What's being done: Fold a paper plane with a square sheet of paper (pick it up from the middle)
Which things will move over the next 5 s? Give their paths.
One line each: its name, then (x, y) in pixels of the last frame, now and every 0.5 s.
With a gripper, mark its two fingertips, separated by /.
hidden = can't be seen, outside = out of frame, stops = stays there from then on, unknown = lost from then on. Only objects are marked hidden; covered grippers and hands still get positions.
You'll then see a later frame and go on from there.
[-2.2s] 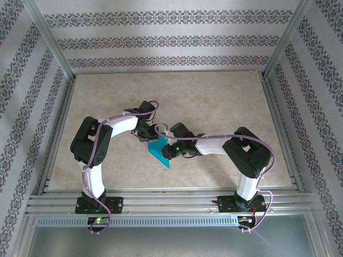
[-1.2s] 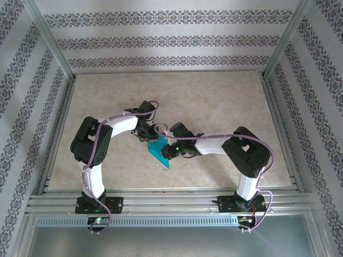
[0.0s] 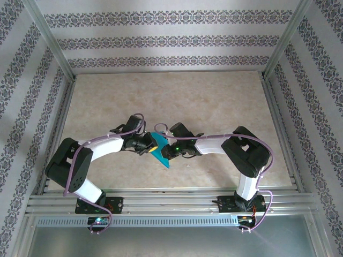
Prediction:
robot's left gripper: (156, 147)/(157, 147) (159, 153)/(159, 152) stops
robot's right gripper: (163, 154)/(163, 154) (162, 154)/(163, 154) (162, 154)/(163, 154) (162, 154)/(163, 153) (162, 153)/(164, 152) (166, 142)/(169, 142) (162, 158)/(163, 158) (161, 161)/(161, 161) (162, 163)/(162, 163) (163, 166)/(164, 166) (169, 164)/(169, 164)

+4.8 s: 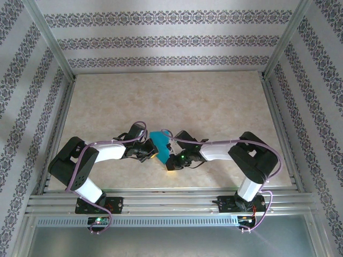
folded blue paper: (160, 147) (166, 140) (169, 135) stops
robot's left gripper: (157, 154)/(157, 153) (163, 146)/(163, 146) (166, 141)/(166, 141) (166, 142)/(166, 142) (167, 140)/(169, 139) (166, 145)/(167, 145) (163, 143)/(164, 143) (148, 132)/(150, 131) (142, 132)/(148, 129) (153, 141)/(158, 138) (163, 143)/(166, 142)
robot's right gripper: (167, 169)/(167, 169) (174, 150)/(174, 150) (170, 147)/(171, 147) (172, 150)/(172, 150) (172, 151)/(172, 151) (171, 151)/(171, 151) (171, 150)/(171, 150) (171, 149)/(171, 149) (170, 137)/(174, 137) (172, 141)/(174, 141) (172, 148)/(173, 148)

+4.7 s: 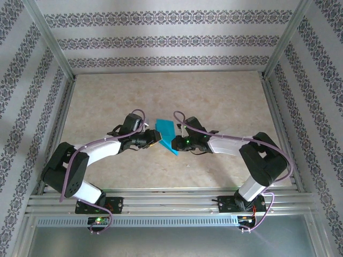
robot's left gripper: (157, 141)/(161, 139) (164, 143)/(167, 142) (163, 141)/(166, 140) (156, 139)/(159, 138) (150, 135)/(155, 133) (157, 141)/(162, 137) (161, 141)/(165, 138) (163, 140)/(165, 138) (163, 136)/(164, 135) stops
robot's right gripper: (172, 146)/(174, 146) (171, 148)/(172, 148) (172, 148)/(173, 149) (172, 148)/(173, 148) (171, 148)/(173, 148) (171, 139)/(175, 140) (174, 139)/(178, 140) (175, 139)/(180, 140) (171, 142)/(180, 139) (169, 144)/(175, 141) (169, 143)/(172, 141)

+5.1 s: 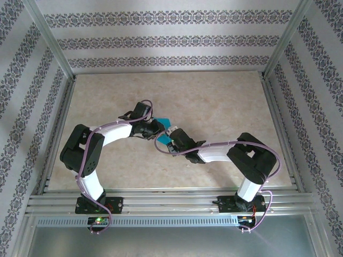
robot's left gripper: (162, 134)/(165, 132) (160, 135)/(165, 132) (147, 130)/(153, 125) (157, 138)/(160, 136) (159, 140)/(162, 138) (162, 138)/(165, 135) (162, 140)/(166, 137) stops
robot's right gripper: (170, 144)/(173, 142) (169, 145)/(171, 144) (167, 147)/(169, 147) (167, 148)/(169, 148) (168, 148)/(169, 148) (168, 147)/(170, 147) stops

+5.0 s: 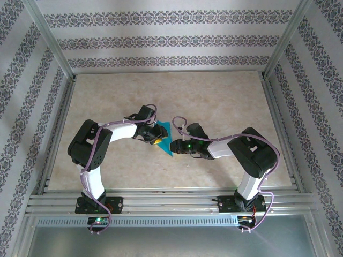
robot's left gripper: (161, 141)/(166, 138) (160, 142)/(166, 139) (160, 143)/(166, 140) (160, 143)/(166, 140) (160, 143)/(166, 141) (160, 143)/(166, 140) (160, 143)/(166, 140) (160, 143)/(166, 140) (160, 143)/(166, 140) (161, 141)/(167, 138) (153, 135)/(158, 132)
robot's right gripper: (170, 147)/(172, 147) (174, 141)/(178, 142) (173, 144)/(176, 145) (168, 144)/(169, 144) (167, 146)/(168, 147) stops

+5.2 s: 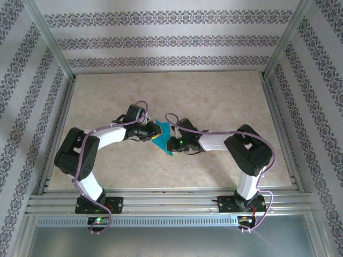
robot's left gripper: (159, 135)/(162, 133) (165, 139)/(166, 138) (165, 139)/(166, 138) (164, 138)/(165, 137) (159, 131)/(160, 131) (153, 124)/(154, 123) (140, 113)/(142, 112) (161, 133)/(162, 132) stops
robot's right gripper: (168, 148)/(169, 148) (168, 148)/(169, 148) (168, 148)/(169, 148) (169, 148)/(169, 148) (168, 146)/(169, 146) (168, 146)/(169, 146) (168, 146)/(169, 146) (168, 146)/(169, 146) (169, 147)/(169, 147) (170, 137)/(172, 137) (168, 146)/(168, 146)

